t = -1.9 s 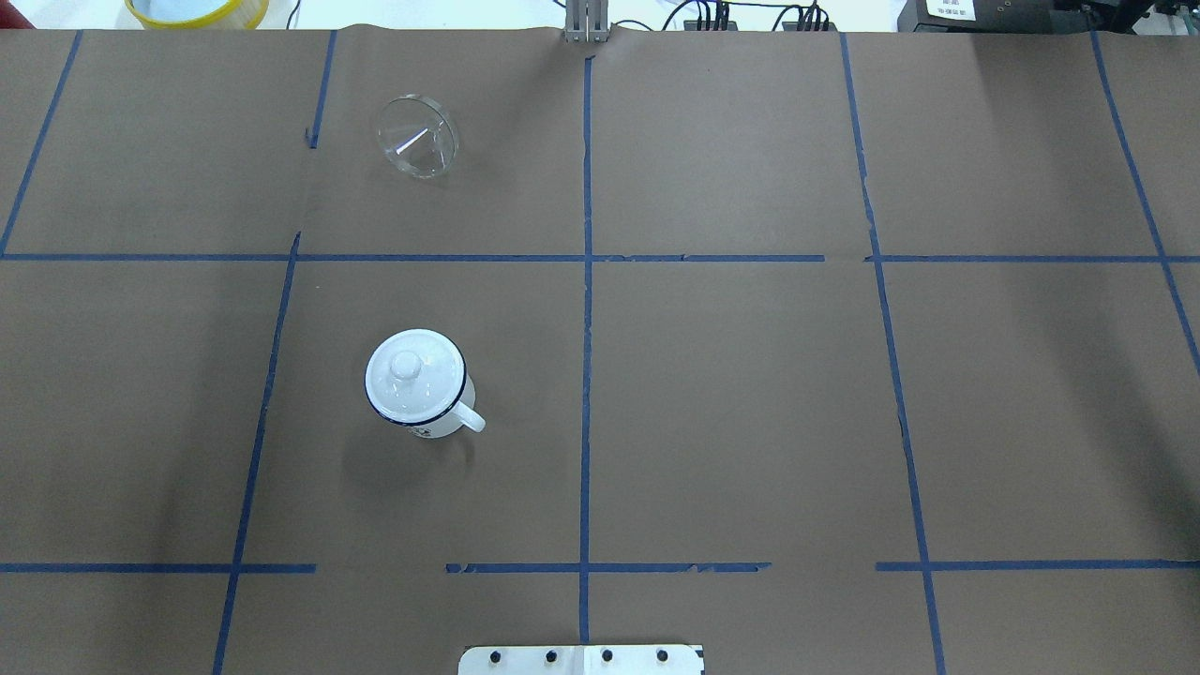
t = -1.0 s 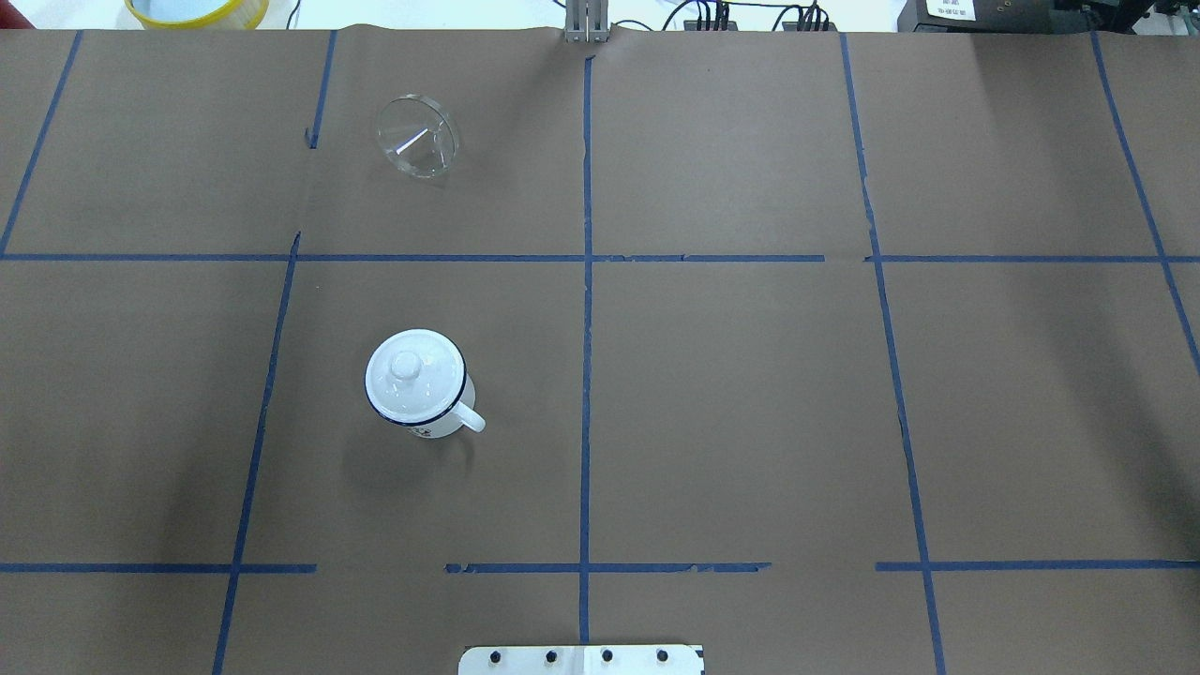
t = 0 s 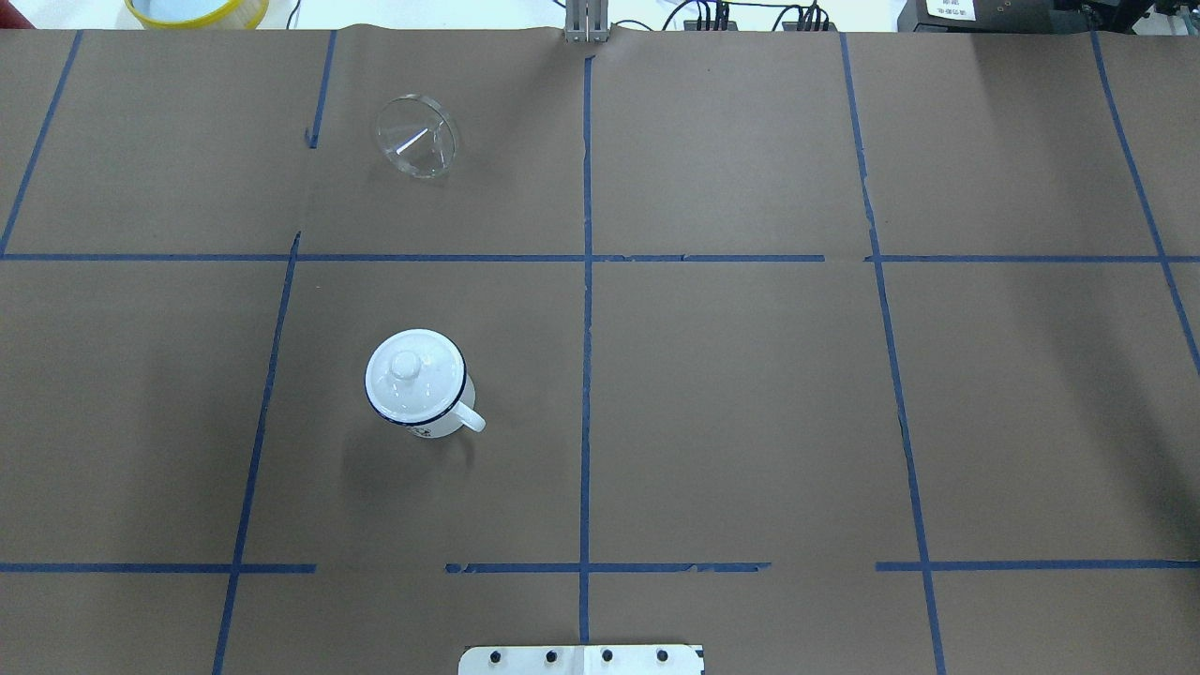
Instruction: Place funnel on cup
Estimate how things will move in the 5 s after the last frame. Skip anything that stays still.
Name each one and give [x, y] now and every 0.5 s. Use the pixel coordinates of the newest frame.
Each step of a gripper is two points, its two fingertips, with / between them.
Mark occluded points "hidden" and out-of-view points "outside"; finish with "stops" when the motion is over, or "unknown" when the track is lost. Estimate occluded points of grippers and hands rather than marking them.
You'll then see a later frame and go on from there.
white enamel lid: [414, 375] [414, 375] [414, 375] [414, 375] [414, 375] [414, 375] [414, 375] [414, 375] [412, 371] [359, 337] [294, 361]
robot's left gripper: outside outside [151, 224]/[227, 222] [298, 290]/[380, 279] [356, 357]/[436, 346] [380, 368]/[433, 361] [380, 368]/[433, 361] [379, 368]/[432, 361] [391, 362]/[420, 358] [345, 307]/[376, 305] [263, 346]/[295, 346]

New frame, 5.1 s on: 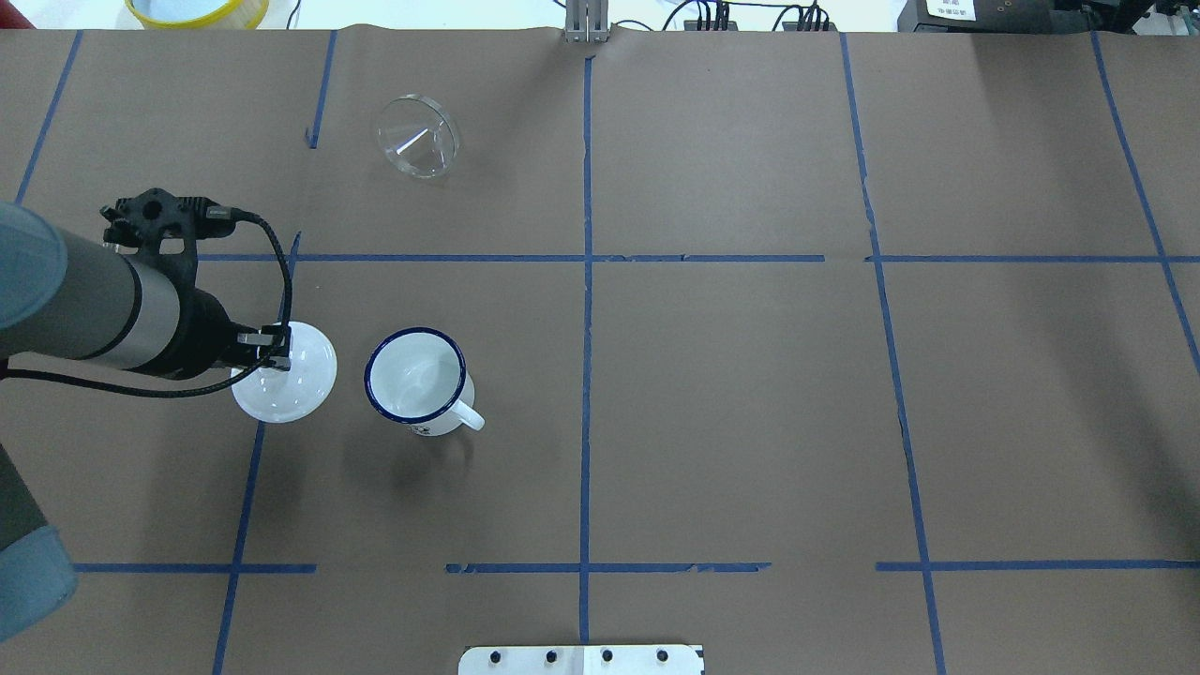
white enamel lid: [283, 371] [297, 404] [304, 409] stops
robot's left gripper: [258, 358]/[289, 358] [271, 400]/[298, 399] [280, 404]/[306, 403] [271, 401]/[318, 400] [259, 324]/[327, 302] [328, 212]/[367, 156] [399, 157]/[416, 93] [423, 139]/[436, 80] [405, 112]/[412, 77] [408, 93]/[409, 84] [428, 68]/[429, 66]

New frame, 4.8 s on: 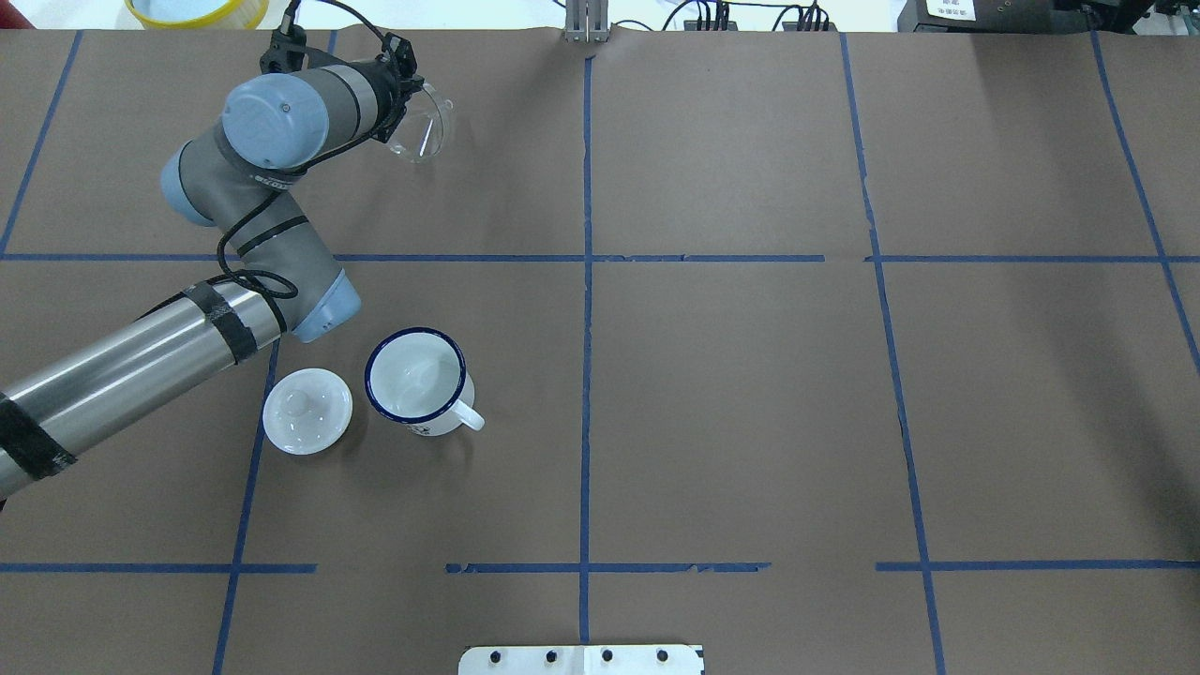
clear glass funnel: [418, 122] [435, 108] [401, 159] [397, 279] [401, 337] [409, 362] [413, 371] stops
robot's left gripper: [417, 82]/[418, 80] [444, 63]/[445, 60] [424, 107]/[426, 104] [425, 240]/[428, 238] [442, 328]/[444, 327] [450, 334]/[453, 333] [451, 347]/[454, 346] [444, 351]/[465, 342] [355, 328]/[435, 311] [146, 209]/[228, 226] outside

